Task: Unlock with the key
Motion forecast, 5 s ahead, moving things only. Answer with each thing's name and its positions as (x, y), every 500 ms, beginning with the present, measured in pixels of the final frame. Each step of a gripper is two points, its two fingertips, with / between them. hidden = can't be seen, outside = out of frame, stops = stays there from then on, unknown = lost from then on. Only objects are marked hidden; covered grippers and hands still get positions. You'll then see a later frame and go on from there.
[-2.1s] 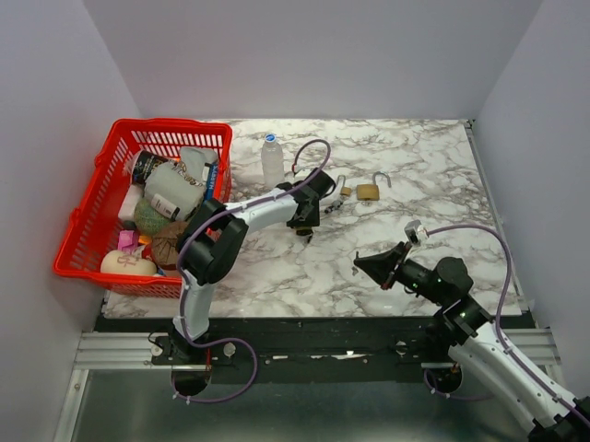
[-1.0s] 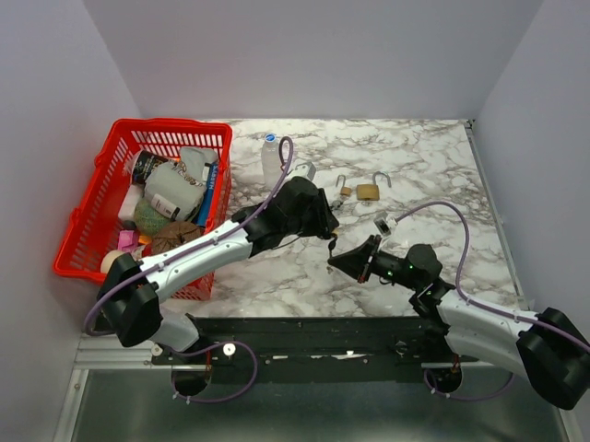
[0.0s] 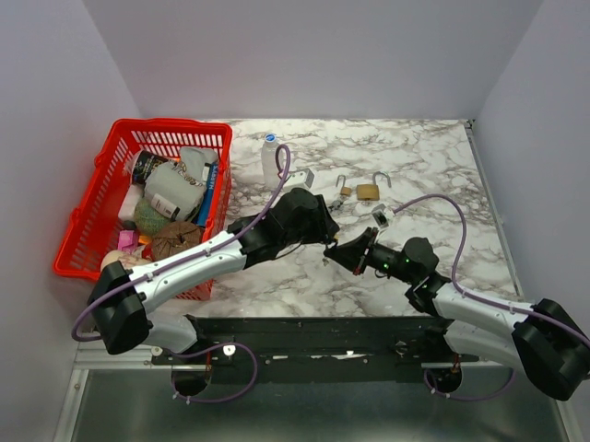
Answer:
yellow padlock: (331, 234) (331, 234) (331, 234) (331, 234) hidden hidden hidden hidden hidden (320, 218) (320, 216)
small keys on a ring: (325, 254) (324, 253) (326, 251) (329, 249) (331, 247) (329, 247) (325, 249) (327, 247) (328, 244) (321, 244) (306, 243)
robot's left gripper: (323, 228)/(337, 227) (321, 228)/(335, 226) (322, 225)/(337, 225) (322, 223)/(338, 223) (318, 225)/(334, 224) (314, 224)/(330, 222) (311, 230)/(327, 228) (311, 230)/(326, 228) (307, 211)/(322, 208) stops
robot's right gripper: (326, 250)/(326, 250) (326, 249)/(326, 249) (328, 246)/(328, 246) (330, 244)/(330, 244) (334, 240)/(334, 240) (330, 239)/(330, 239) (326, 242)/(326, 242) (328, 243)/(328, 243) (344, 236)/(344, 236) (321, 248)/(321, 248) (302, 234)/(302, 234)

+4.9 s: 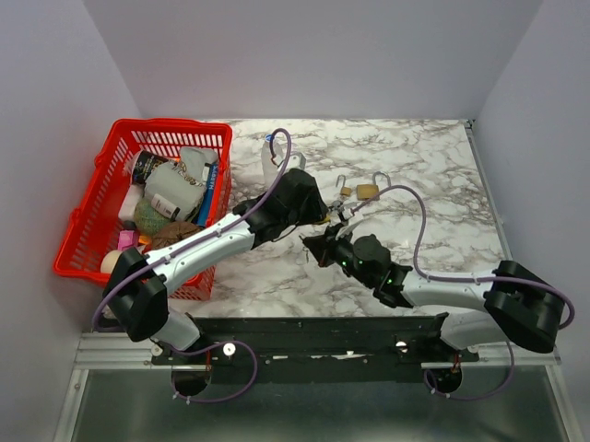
yellow padlock: (320, 216) (318, 216) (316, 215) (315, 215) (310, 218) (315, 213) (313, 213) (307, 217) (306, 217) (300, 218) (300, 221)
small keys on a ring: (304, 245) (312, 236) (319, 228) (324, 227) (331, 229) (314, 253) (299, 249) (311, 236) (313, 234) (318, 237) (320, 234)
robot's left gripper: (312, 211)/(326, 208) (306, 211)/(320, 209) (303, 209)/(318, 207) (303, 208)/(318, 207) (297, 213)/(312, 213) (302, 204)/(316, 203) (306, 204)/(321, 203) (301, 211)/(316, 211) (299, 210)/(314, 211) (294, 211)/(309, 213) (294, 215)/(309, 217)
robot's right gripper: (304, 239)/(304, 239) (308, 226)/(308, 226) (317, 223)/(317, 223) (324, 223)/(324, 223) (332, 221)/(332, 221) (318, 244)/(318, 244) (293, 242)/(293, 242) (309, 233)/(309, 233) (313, 231)/(313, 231) (322, 228)/(322, 228) (320, 227)/(320, 227)

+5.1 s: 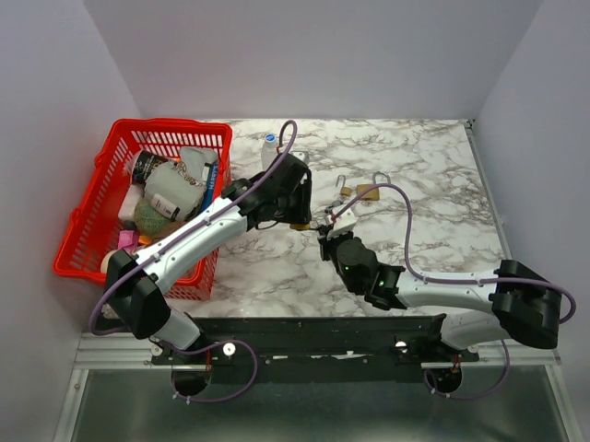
yellow padlock: (300, 222) (306, 222) (312, 223) (318, 223) (321, 230) (322, 236) stops
small keys on a ring: (321, 233) (326, 241) (331, 250) (336, 258) (334, 253) stops
robot's left gripper: (295, 216)/(310, 218) (302, 227)/(317, 230) (308, 227)/(323, 228) (313, 223)/(326, 218) (319, 232)/(331, 226) (319, 237)/(331, 230) stops
robot's right gripper: (319, 226)/(319, 226) (317, 223)/(317, 223) (331, 230)/(331, 230) (337, 256)/(337, 256) (333, 251)/(333, 251) (333, 250)/(333, 250) stops

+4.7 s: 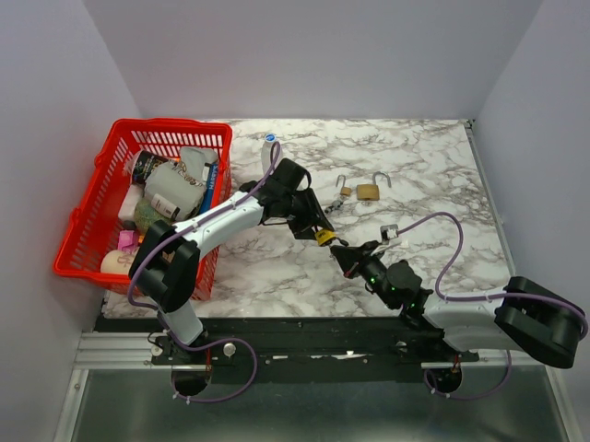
small keys on a ring: (332, 250) (328, 256) (328, 257) (332, 255) (334, 259) (346, 258) (351, 260) (349, 259) (341, 258) (335, 260) (330, 263)
robot's left gripper: (321, 237)/(332, 229) (319, 237)/(330, 230) (321, 244)/(333, 237) (323, 233)/(335, 227) (304, 237)/(317, 234) (300, 236)/(322, 231) (296, 227)/(324, 224) (318, 192)/(347, 199) (324, 212)/(336, 229) (331, 244)/(333, 253) (332, 251)/(333, 254)
robot's right gripper: (333, 245)/(333, 245) (330, 246)/(330, 246) (328, 254)/(328, 254) (332, 252)/(332, 252) (333, 253)/(333, 253) (347, 256)/(347, 256) (354, 258)/(354, 258) (351, 254)/(351, 254) (335, 256)/(335, 256) (331, 259)/(331, 259) (330, 259)/(330, 259)

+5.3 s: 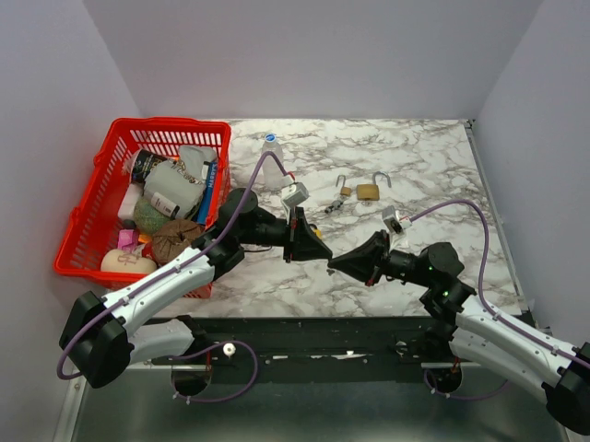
yellow padlock: (313, 235) (313, 235) (313, 235) (313, 235) (313, 235) (313, 235) (313, 235) (313, 235) (313, 238) (315, 242) (316, 248)
small keys on a ring: (329, 265) (328, 268) (328, 266) (327, 265) (328, 267) (335, 265) (345, 262) (355, 258) (353, 263) (347, 269) (333, 278)
robot's left gripper: (333, 254)/(333, 254) (332, 256)/(332, 256) (332, 256)/(332, 256) (331, 254)/(331, 254) (331, 254)/(331, 254) (309, 222)/(330, 235) (297, 226)/(322, 230) (295, 227)/(318, 231) (299, 228)/(320, 232) (305, 234)/(318, 236) (314, 249)/(326, 246)
robot's right gripper: (330, 261)/(330, 261) (329, 268)/(330, 261) (327, 270)/(329, 262) (326, 270)/(327, 265) (327, 267)/(327, 267) (337, 258)/(337, 258) (351, 253)/(351, 253) (356, 256)/(356, 256) (356, 257)/(356, 257) (353, 264)/(353, 264) (330, 286)/(330, 286)

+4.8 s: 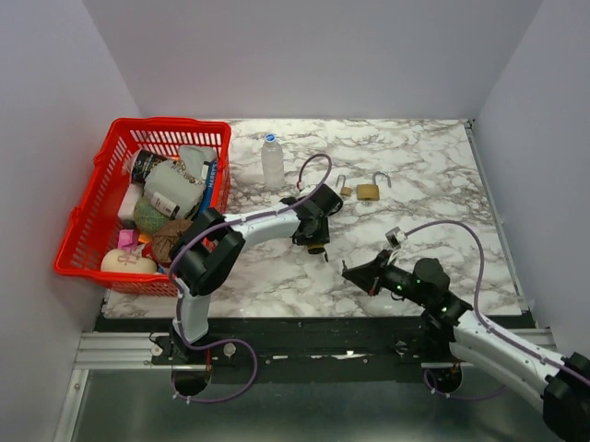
yellow padlock: (315, 244) (316, 254) (314, 254) (310, 253) (306, 254) stops
small keys on a ring: (344, 273) (316, 286) (317, 281) (317, 278) (314, 276) (313, 275) (313, 276) (312, 277) (310, 276) (307, 274) (306, 273)
robot's left gripper: (310, 243)/(323, 242) (312, 253)/(324, 250) (310, 254)/(322, 251) (309, 250)/(321, 246) (301, 254)/(314, 252) (301, 254)/(313, 252) (301, 254)/(313, 251) (303, 252)/(315, 250) stops
robot's right gripper: (343, 273)/(343, 273) (316, 287)/(316, 287) (316, 278)/(316, 278) (316, 274)/(316, 274) (316, 271)/(316, 271) (312, 272)/(312, 272) (311, 273)/(311, 273) (313, 276)/(313, 276) (309, 271)/(309, 271) stops

